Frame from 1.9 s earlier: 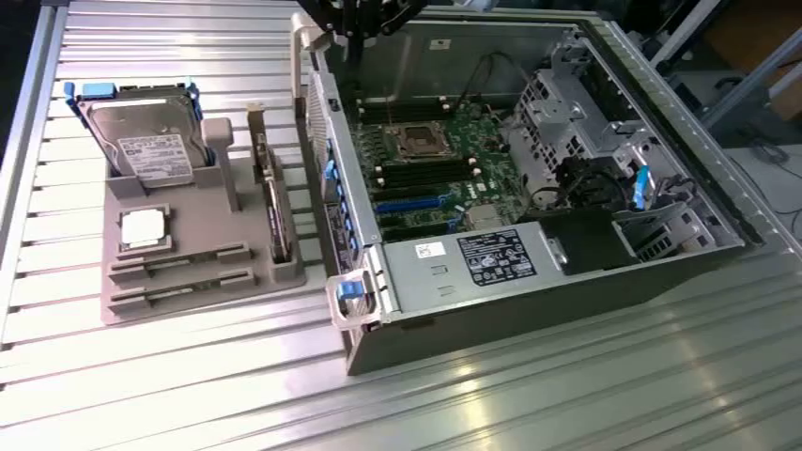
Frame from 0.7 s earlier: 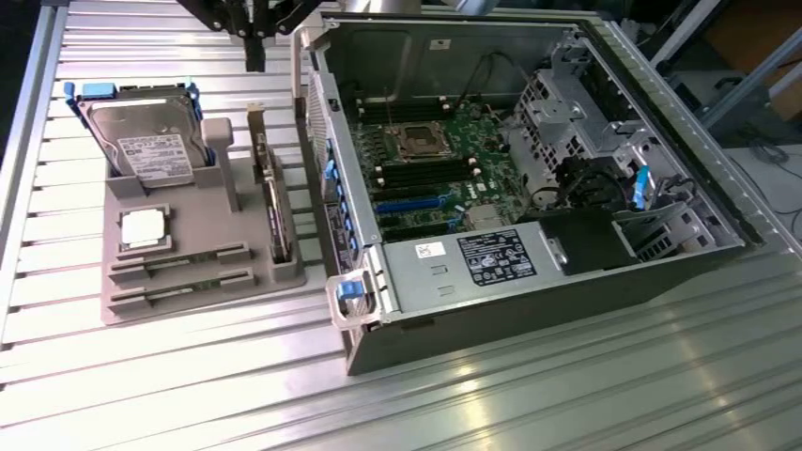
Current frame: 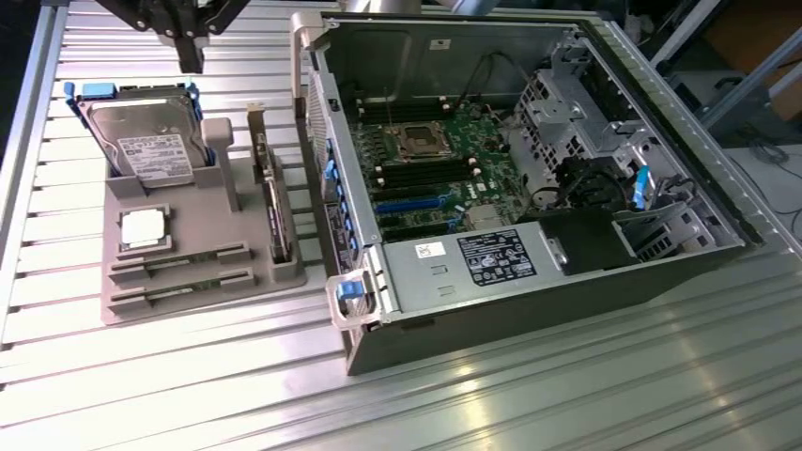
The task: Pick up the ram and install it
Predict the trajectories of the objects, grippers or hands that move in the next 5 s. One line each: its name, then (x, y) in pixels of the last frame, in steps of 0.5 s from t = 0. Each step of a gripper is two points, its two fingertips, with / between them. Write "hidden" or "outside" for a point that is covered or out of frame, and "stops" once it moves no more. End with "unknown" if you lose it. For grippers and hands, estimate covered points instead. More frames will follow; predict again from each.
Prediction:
black two-finger gripper: (187, 73)/(197, 73) (176, 74)/(186, 74) (172, 88)/(182, 88) (172, 111)/(182, 111) (172, 147)/(183, 147) (172, 167)/(183, 167) (172, 176)/(184, 175) stops

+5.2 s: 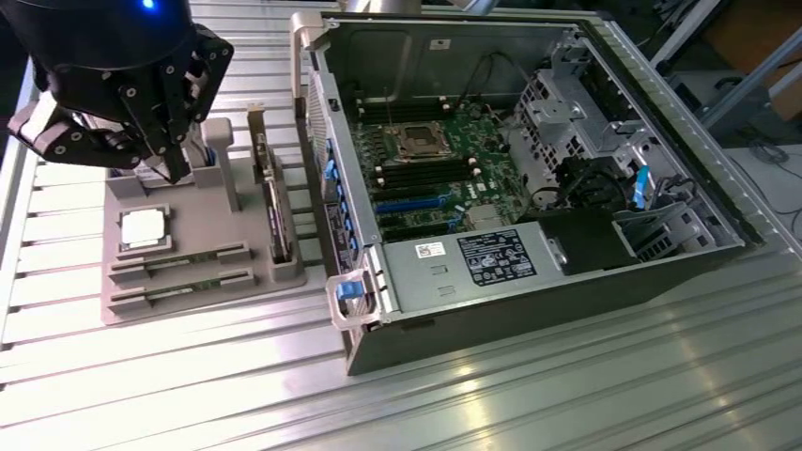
black two-finger gripper: (174, 182)/(184, 174) (175, 182)/(183, 174) (175, 183)/(182, 174) (175, 183)/(180, 174) (175, 184)/(177, 174) (176, 187)/(176, 177) (177, 192)/(176, 182) (178, 198)/(177, 188) (179, 204)/(178, 194) (181, 212)/(179, 201) (183, 220)/(181, 209)

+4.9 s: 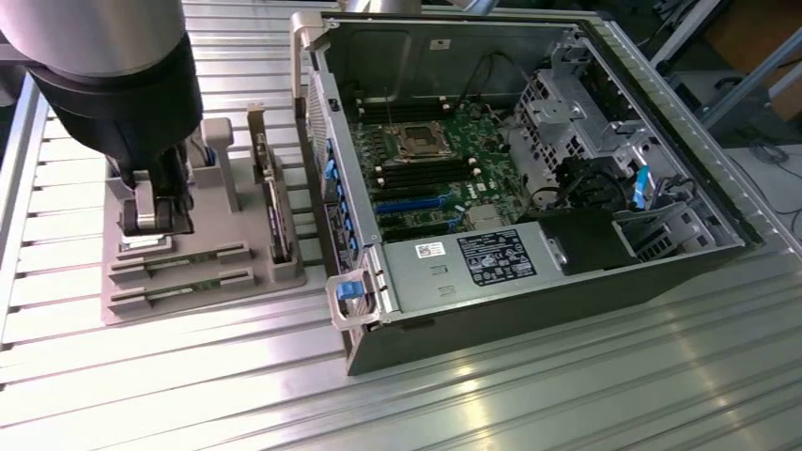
black two-finger gripper: (183, 218)/(180, 207) (185, 229)/(182, 217) (187, 241)/(184, 229) (190, 256)/(187, 244) (192, 271)/(189, 258) (193, 278)/(190, 265) (194, 284)/(192, 272) (194, 288)/(192, 276) stops

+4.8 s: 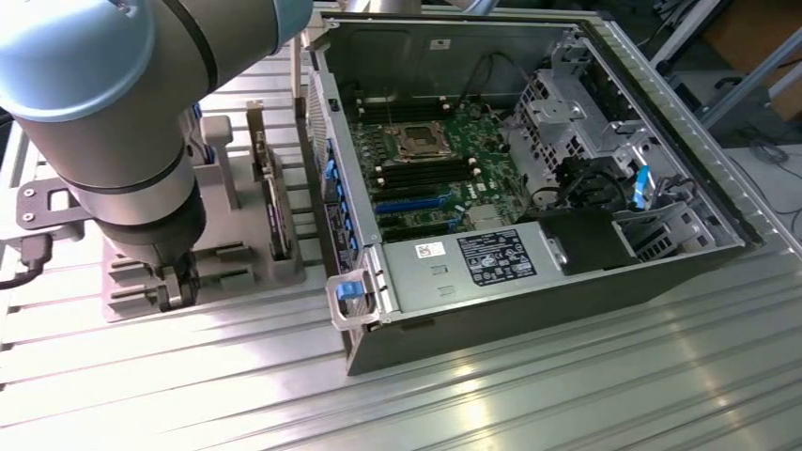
green RAM stick: (183, 286) (179, 281) (175, 276) (169, 266) (161, 255) (149, 239) (131, 214) (121, 200) (123, 191) (168, 187) (213, 184)
black two-finger gripper: (190, 286)/(189, 281) (187, 282)/(186, 277) (183, 277)/(182, 272) (178, 268)/(176, 263) (170, 256)/(169, 251) (160, 241)/(158, 234) (144, 215)/(142, 209) (135, 202)/(133, 195) (138, 192)/(137, 186) (182, 189)/(180, 182) (226, 185)/(224, 179)

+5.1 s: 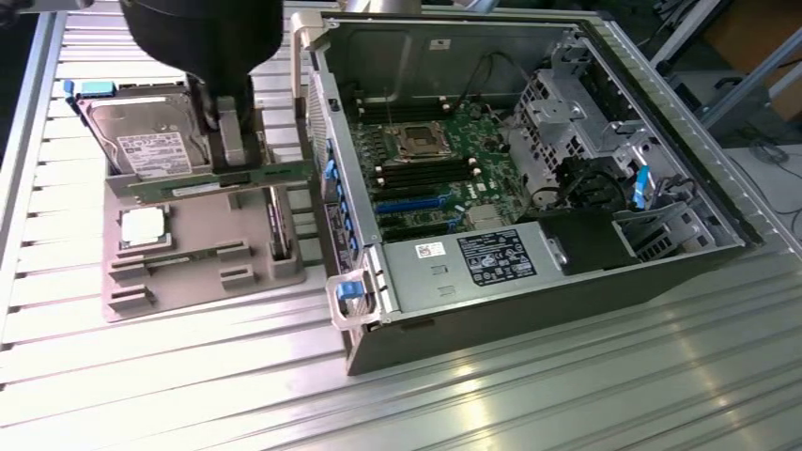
green RAM stick: (222, 183) (292, 177) (353, 171) (411, 165) (454, 162) (493, 157) (520, 143) (530, 129) (529, 114) stops
black two-finger gripper: (234, 184)/(233, 178) (306, 178)/(305, 172) (366, 172)/(365, 166) (421, 167)/(420, 160) (464, 163)/(463, 157) (503, 158)/(501, 152) (531, 144)/(530, 138) (542, 130)/(540, 124) (540, 115)/(539, 109) stops

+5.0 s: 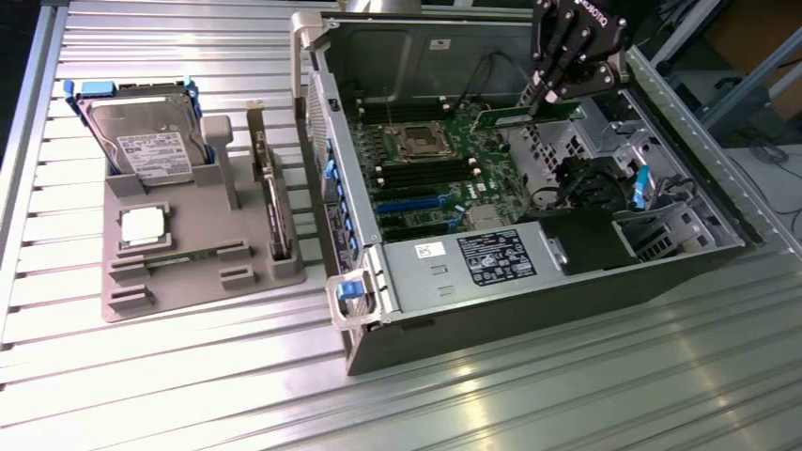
green RAM stick: (529, 114) (524, 119) (520, 124) (516, 129) (513, 133) (510, 137) (507, 141) (504, 145) (501, 148) (499, 151) (496, 154)
black two-finger gripper: (540, 115)/(539, 109) (536, 120)/(535, 114) (532, 126)/(531, 119) (529, 130)/(527, 124) (525, 134)/(524, 128) (521, 139)/(520, 132) (518, 142)/(517, 136) (515, 146)/(514, 140) (512, 149)/(511, 143) (509, 153)/(508, 146) (506, 155)/(505, 149)

